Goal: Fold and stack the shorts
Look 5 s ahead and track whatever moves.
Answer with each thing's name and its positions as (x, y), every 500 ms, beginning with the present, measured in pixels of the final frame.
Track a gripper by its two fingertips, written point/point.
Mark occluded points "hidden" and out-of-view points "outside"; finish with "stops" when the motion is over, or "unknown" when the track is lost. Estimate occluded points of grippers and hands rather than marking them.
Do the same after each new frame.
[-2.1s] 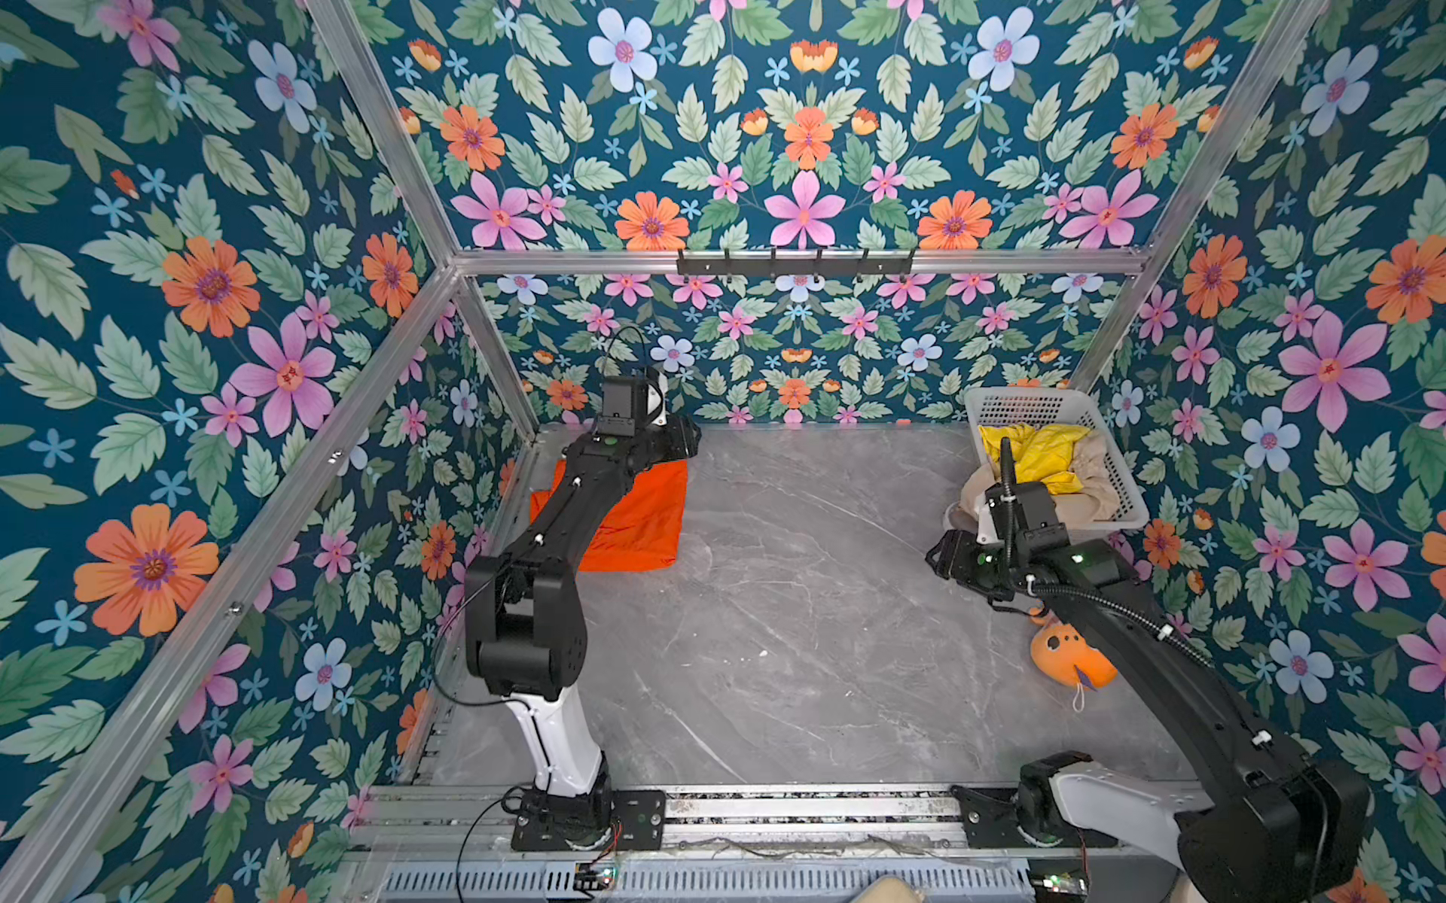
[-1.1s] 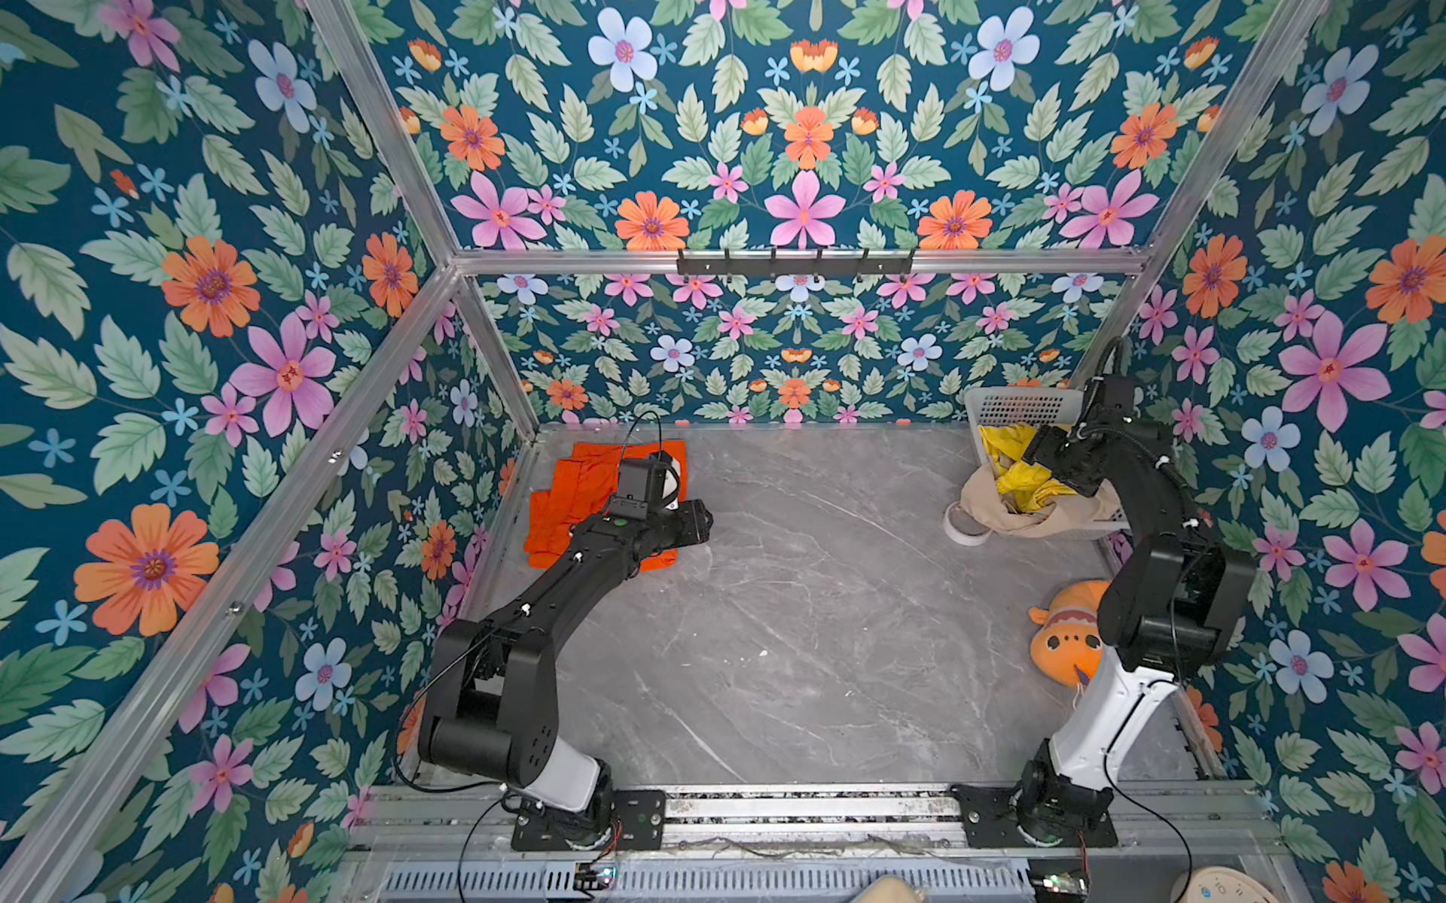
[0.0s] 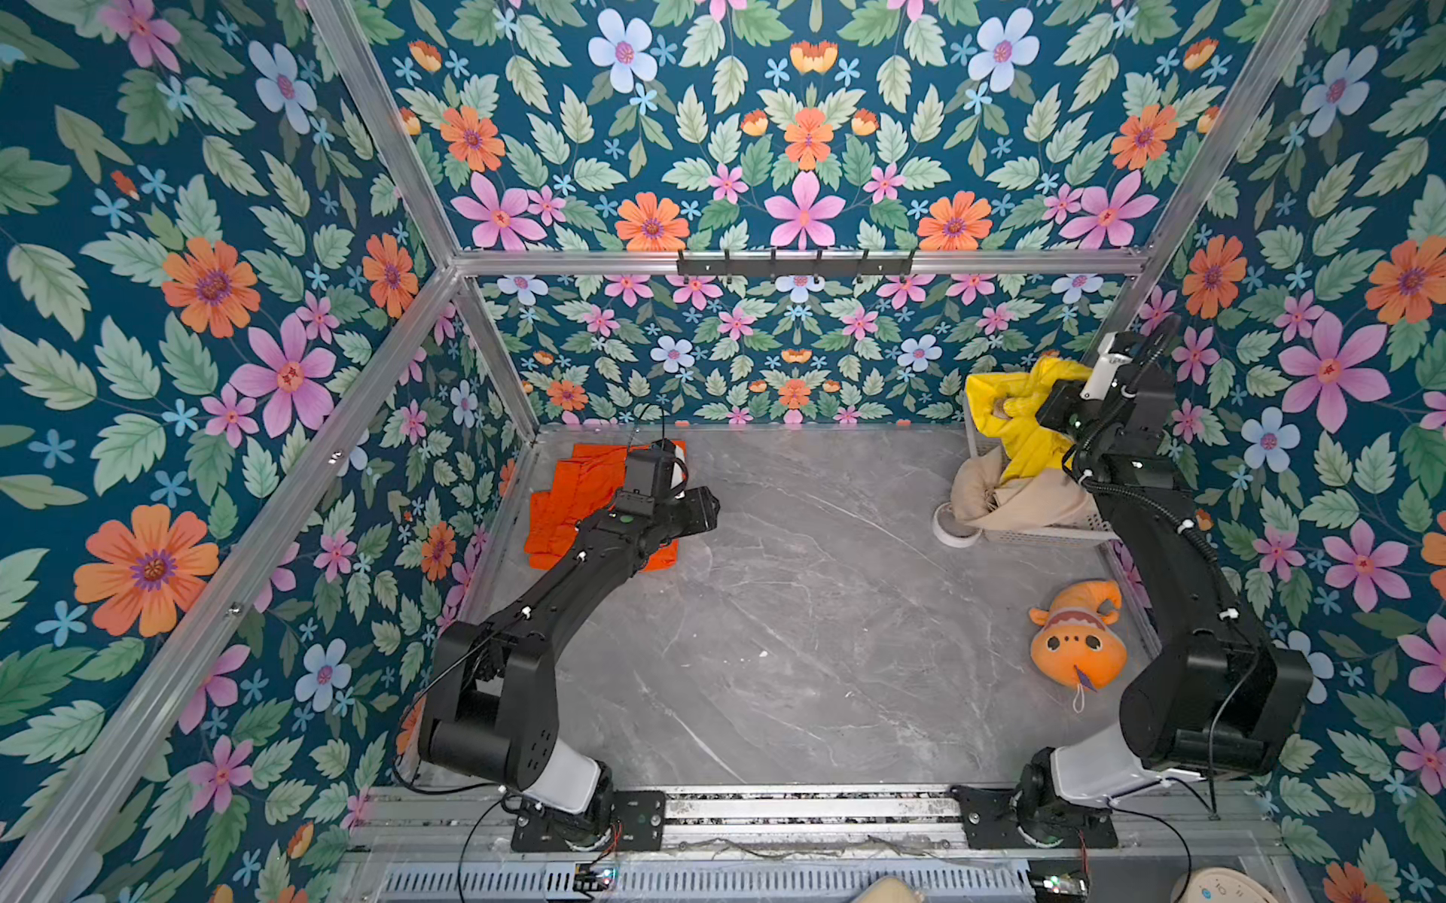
yellow shorts: (1026, 413) (1069, 341) (1023, 467) (1020, 469) (1020, 467) (1035, 439) (1015, 435) (968, 456) (920, 477) (849, 545) (853, 539)
beige shorts: (1023, 494) (1042, 458) (1037, 508) (1037, 508) (1037, 507) (1036, 499) (1036, 494) (1039, 494) (1041, 494) (1030, 501) (1030, 501)
robot's left gripper: (690, 511)/(718, 504) (687, 496)/(715, 490) (687, 504)/(715, 497) (694, 508)/(721, 502) (694, 510)/(722, 503) (694, 507)/(722, 500) (696, 498)/(723, 492) (708, 464)/(735, 464) (750, 470)/(775, 490) (709, 520)/(741, 533) (707, 526)/(738, 538)
robot's right gripper: (1062, 381)/(1065, 382) (1107, 311)/(1110, 312) (1055, 405)/(1091, 416) (1021, 430)/(1064, 440) (1021, 448)/(1030, 450) (1059, 369)/(1061, 369) (1117, 253)/(1120, 253) (1117, 160)/(1119, 160) (1008, 180)/(1010, 179) (830, 398)/(832, 396) (857, 398)/(859, 397)

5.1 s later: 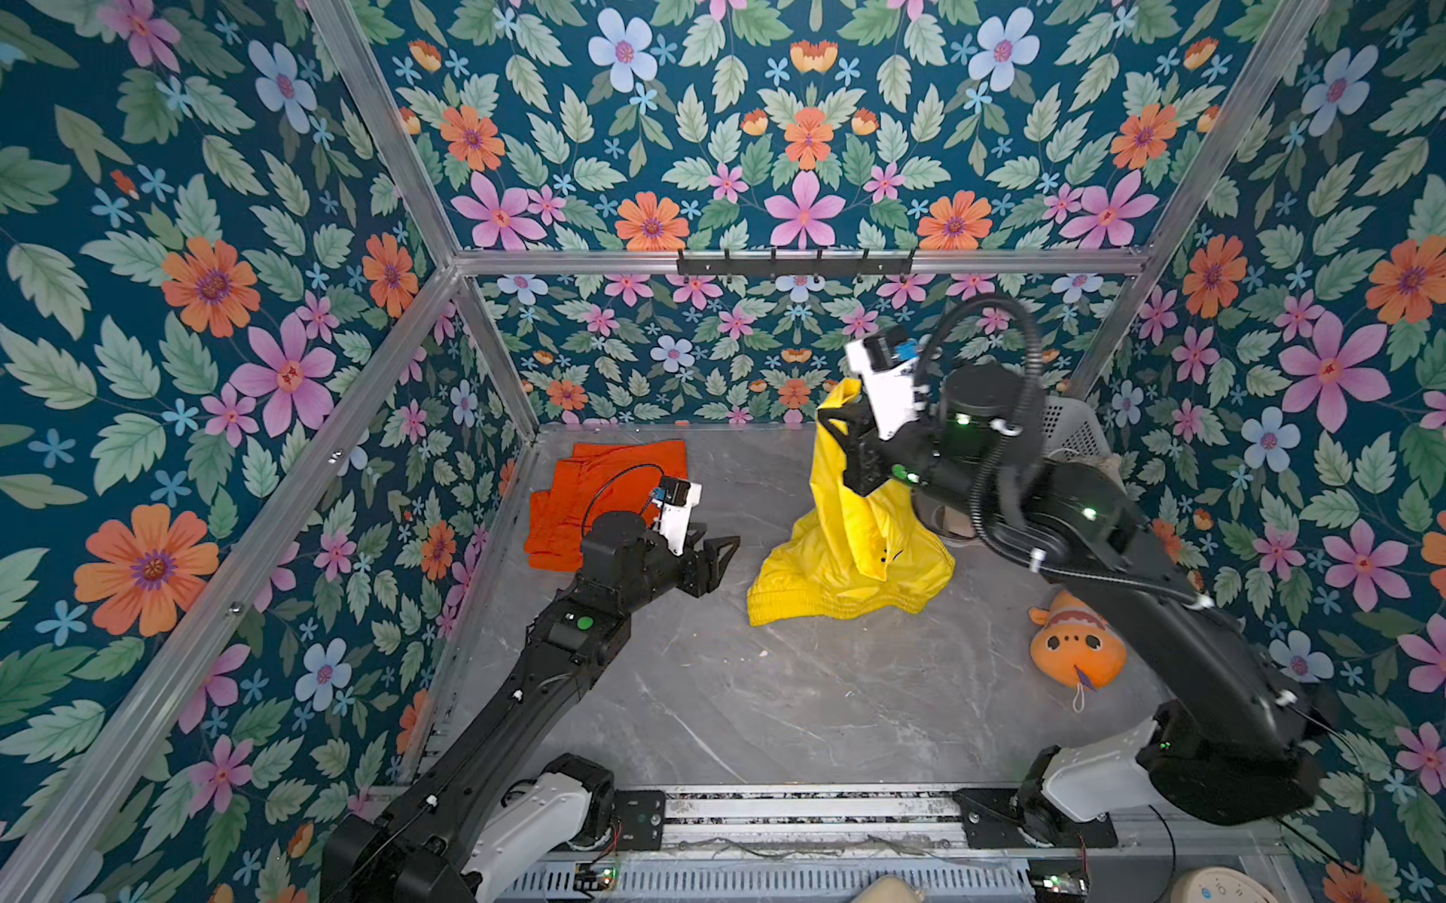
yellow shorts: (854, 537) (843, 567) (839, 584) (838, 587) (831, 587) (827, 578) stops
robot's left gripper: (708, 528)/(740, 541) (710, 553)/(739, 563) (788, 564)/(814, 588) (920, 544)/(921, 586) (924, 595)/(920, 615) (884, 478)/(884, 480) (836, 618)/(836, 619) (807, 637)/(808, 638) (826, 599)/(827, 600) (843, 578)/(843, 578) (850, 570)/(851, 571)
robot's right gripper: (821, 412)/(823, 411) (759, 440)/(796, 427) (900, 534)/(934, 546) (962, 582)/(988, 610) (957, 603)/(982, 633) (950, 558)/(970, 588) (924, 580)/(942, 611) (883, 648)/(903, 682) (875, 630)/(888, 664) (880, 613)/(883, 651) (879, 594)/(878, 633)

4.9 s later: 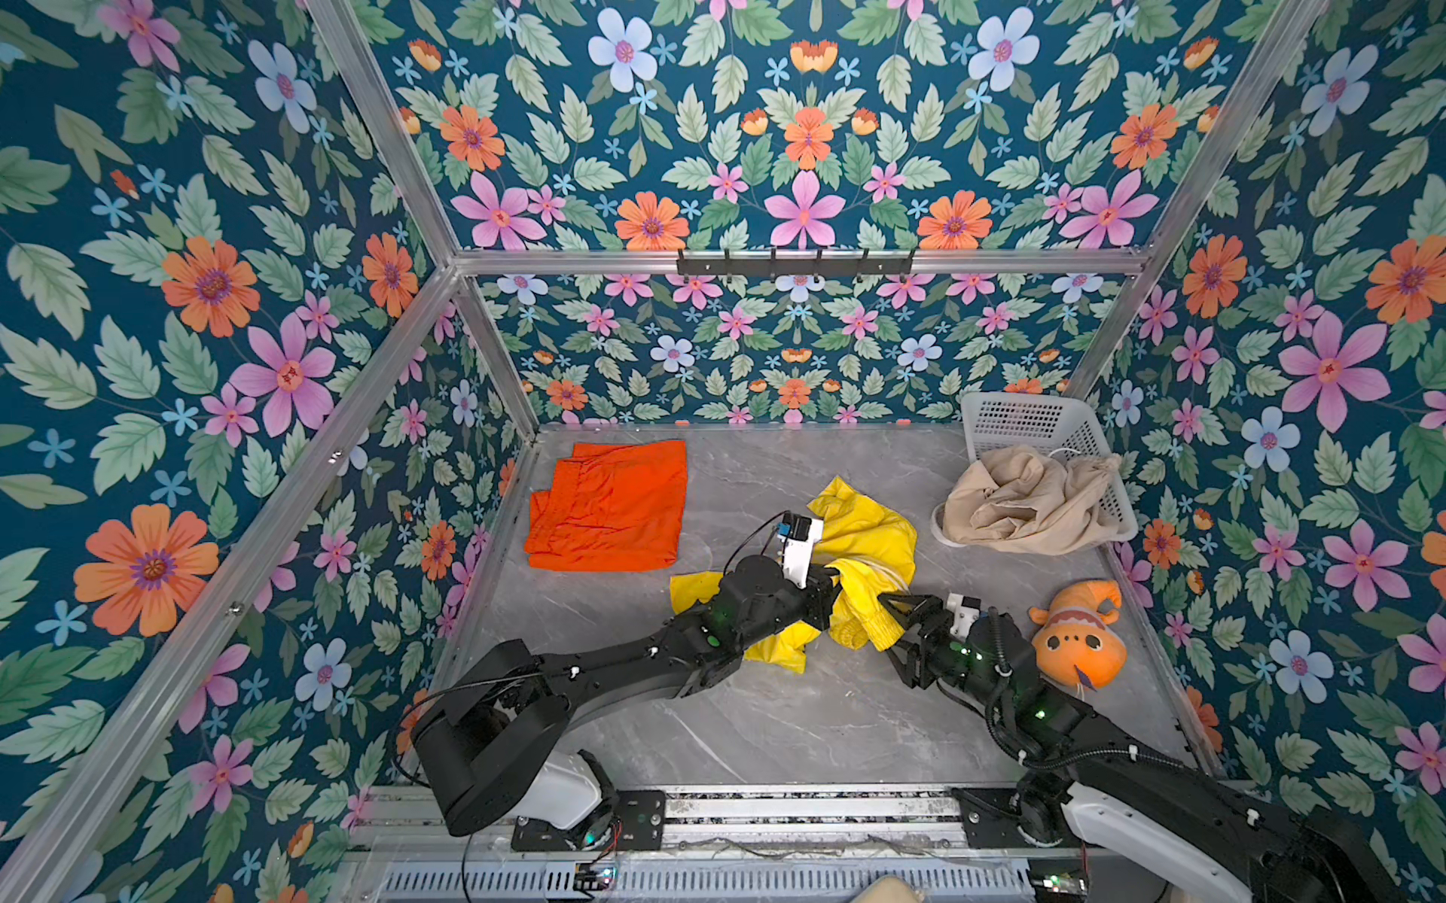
yellow shorts: (816, 580) (816, 580) (817, 580) (822, 580) (834, 580) (831, 580) (825, 585) (827, 587) (838, 587) (840, 535) (842, 482)
robot's left gripper: (849, 571)/(850, 572) (847, 575)/(848, 575) (835, 580)/(853, 590) (817, 540)/(847, 584) (826, 548)/(843, 597) (855, 549)/(858, 561) (863, 561)/(864, 563) (879, 585)/(880, 587) (824, 546)/(848, 579) (710, 523)/(746, 535) (738, 555)/(769, 566)
robot's right gripper: (879, 598)/(879, 637) (903, 564)/(897, 600) (899, 584)/(899, 586) (892, 550)/(893, 552) (884, 527)/(885, 530) (882, 530)/(882, 532) (895, 557)/(909, 599) (875, 536)/(886, 579) (907, 553)/(908, 556) (901, 360)/(902, 362) (889, 343)/(890, 344)

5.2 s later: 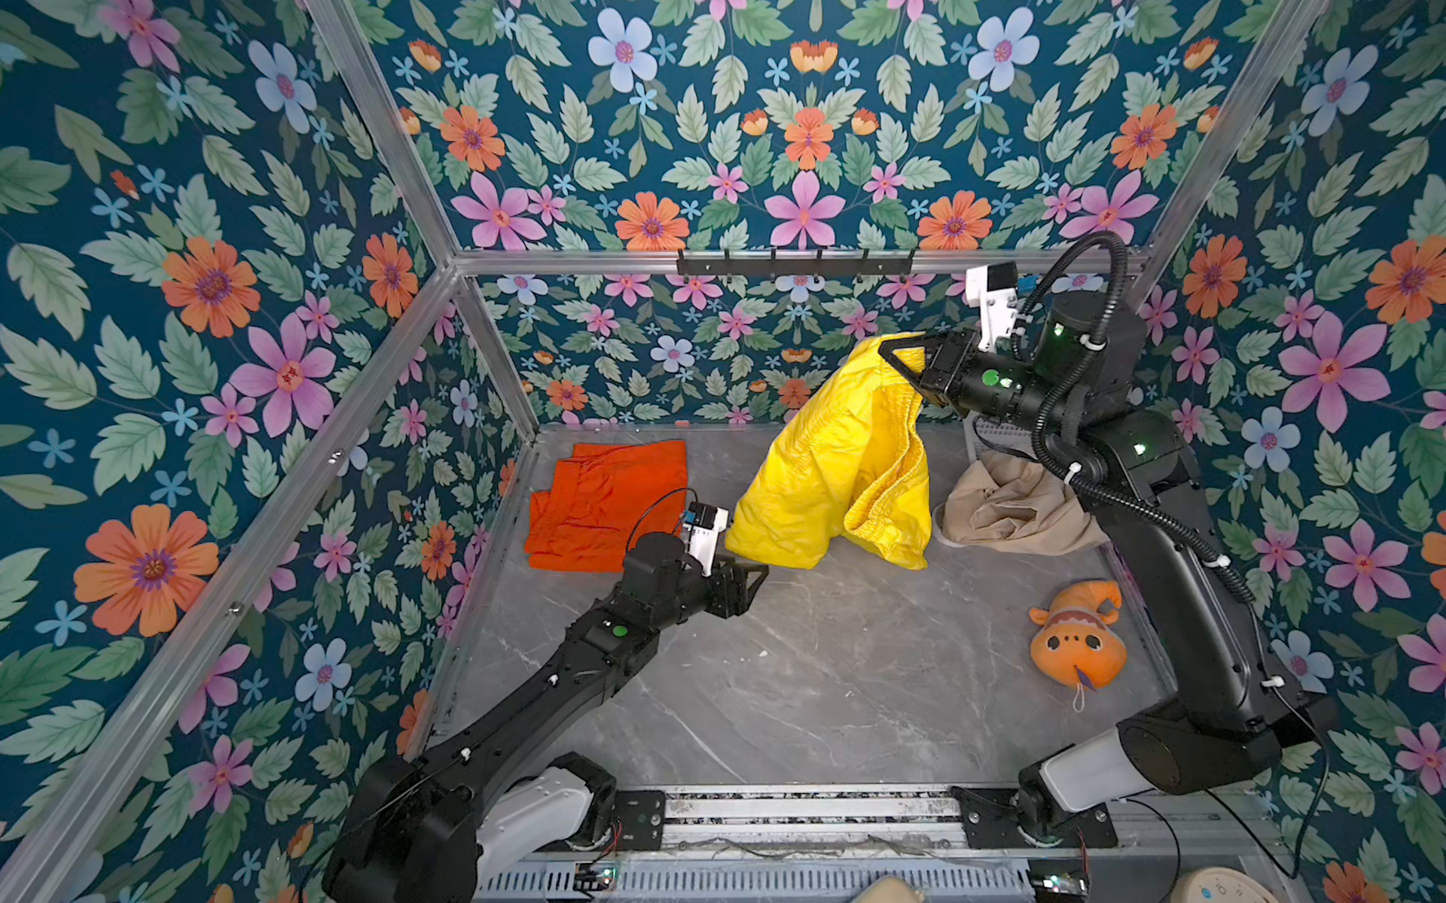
yellow shorts: (843, 465) (838, 470) (839, 473) (843, 468) (845, 462) (839, 461) (828, 467) (818, 474) (796, 450) (767, 405) (759, 482)
robot's left gripper: (734, 560)/(766, 569) (710, 572)/(739, 574) (722, 583)/(749, 586) (729, 578)/(747, 580) (736, 568)/(752, 572) (746, 566)/(747, 567) (713, 522)/(713, 522) (622, 489)/(623, 489) (554, 355)/(555, 355) (498, 347)/(500, 347) (496, 346)/(498, 346)
robot's right gripper: (884, 345)/(885, 347) (879, 351)/(881, 353) (880, 354)/(882, 356) (896, 341)/(897, 343) (898, 324)/(899, 326) (912, 321)/(913, 323) (997, 338)/(997, 341) (998, 366)/(999, 369) (916, 315)/(916, 317) (968, 340)/(968, 342) (947, 368)/(947, 370)

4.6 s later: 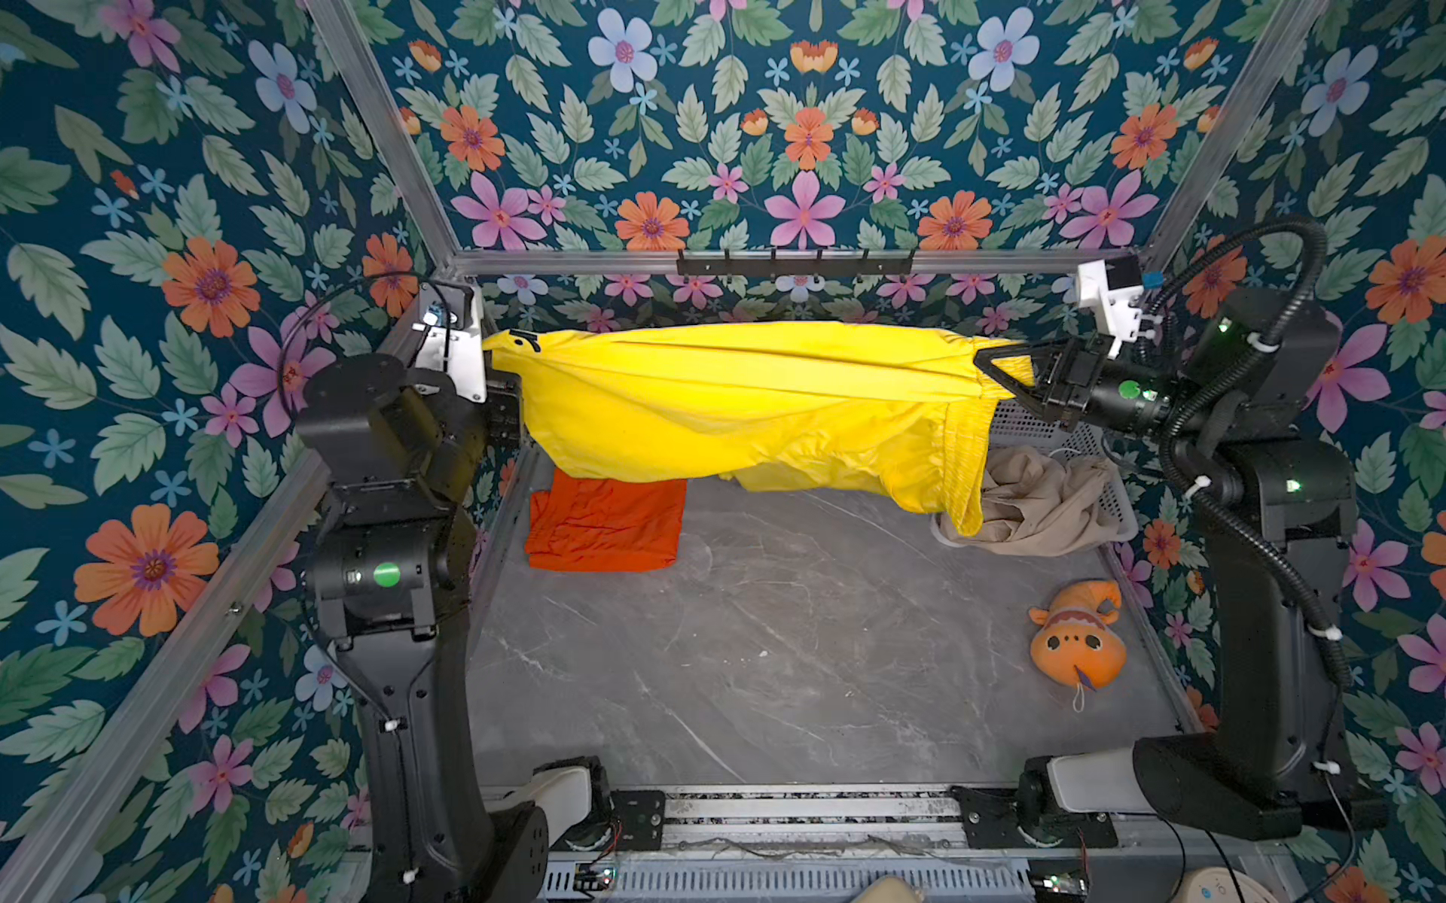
yellow shorts: (766, 406) (757, 501) (755, 388) (791, 553) (798, 564) (801, 567) (800, 543) (814, 531) (820, 530) (832, 532) (845, 535)
robot's left gripper: (484, 348)/(486, 348) (507, 332)/(508, 332) (531, 366)/(533, 366) (595, 569)/(596, 569) (584, 579)/(585, 580) (624, 485)/(625, 485) (687, 421)/(688, 421) (704, 392)/(705, 393) (693, 402)/(694, 402) (738, 391)/(739, 392) (773, 400)/(785, 408)
robot's right gripper: (981, 352)/(982, 354) (926, 354)/(926, 356) (911, 354)/(912, 356) (892, 618)/(894, 620) (893, 712)/(895, 714) (899, 662)/(901, 665) (907, 627)/(907, 631) (913, 619)/(914, 623) (915, 616)/(916, 620) (930, 604)/(930, 608) (954, 603)/(952, 620)

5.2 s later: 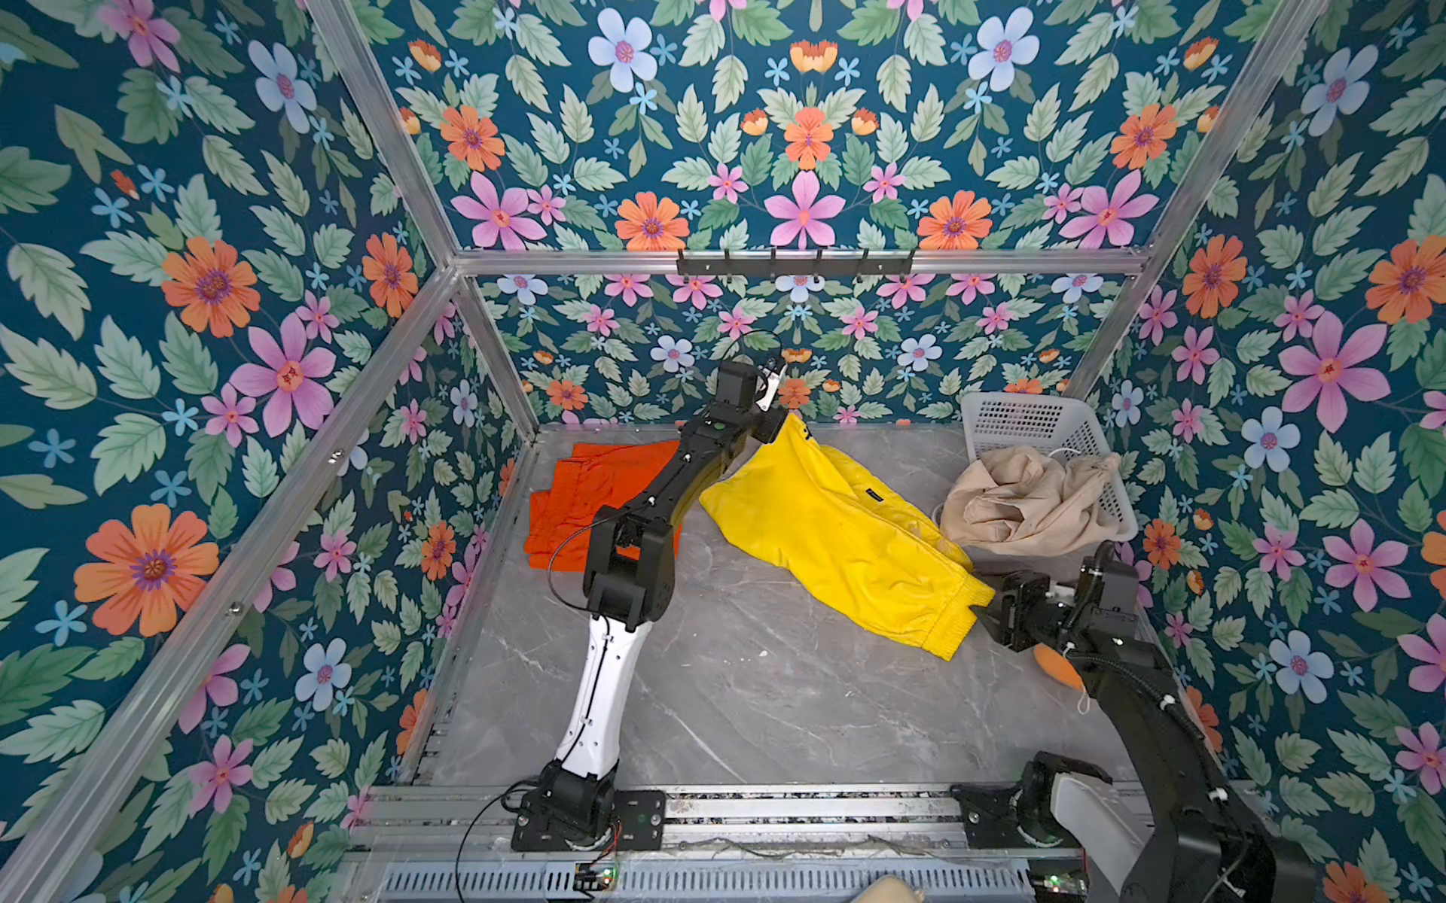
yellow shorts: (847, 537) (846, 539) (843, 542) (832, 562) (833, 583) (834, 587) (832, 587) (831, 586) (829, 580) (825, 558) (826, 555)
robot's left gripper: (755, 394)/(783, 410) (747, 444)/(774, 458) (753, 487)/(778, 491) (718, 540)/(744, 542) (719, 482)/(748, 487) (705, 497)/(728, 494) (712, 503)/(731, 498) (722, 501)/(734, 497) (729, 500)/(733, 499) (731, 450)/(731, 450) (728, 452)/(736, 448)
robot's right gripper: (974, 572)/(971, 604) (937, 582)/(954, 612) (904, 607)/(926, 629) (913, 627)/(935, 650) (980, 591)/(1000, 620) (981, 581)/(1003, 610) (985, 593)/(1005, 623) (980, 593)/(996, 617) (981, 596)/(992, 613) (994, 588)/(995, 589) (990, 581)/(999, 595)

